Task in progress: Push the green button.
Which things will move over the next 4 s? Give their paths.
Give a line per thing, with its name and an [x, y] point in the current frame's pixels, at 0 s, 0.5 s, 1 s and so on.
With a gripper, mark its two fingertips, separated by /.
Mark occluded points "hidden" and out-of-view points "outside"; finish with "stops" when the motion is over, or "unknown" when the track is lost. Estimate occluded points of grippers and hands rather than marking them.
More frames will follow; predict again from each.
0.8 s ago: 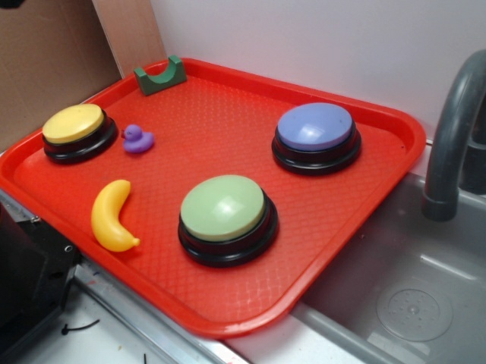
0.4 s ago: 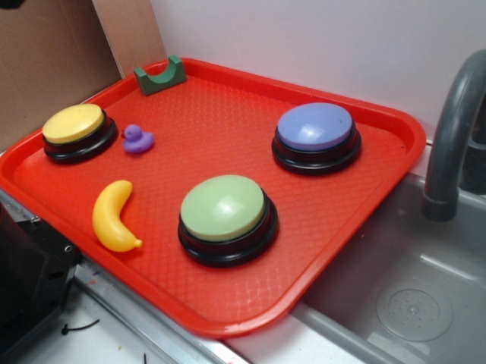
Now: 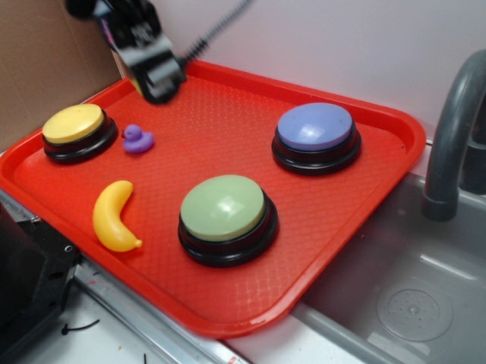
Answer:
robot's right gripper: [141, 57]/[168, 93] [207, 169]/[229, 218] [206, 166]/[234, 218] [225, 197]/[253, 246] [234, 189]/[260, 237] [194, 118]/[223, 160] [174, 88]/[209, 126] [162, 79]/[200, 118] [136, 56]/[176, 93]

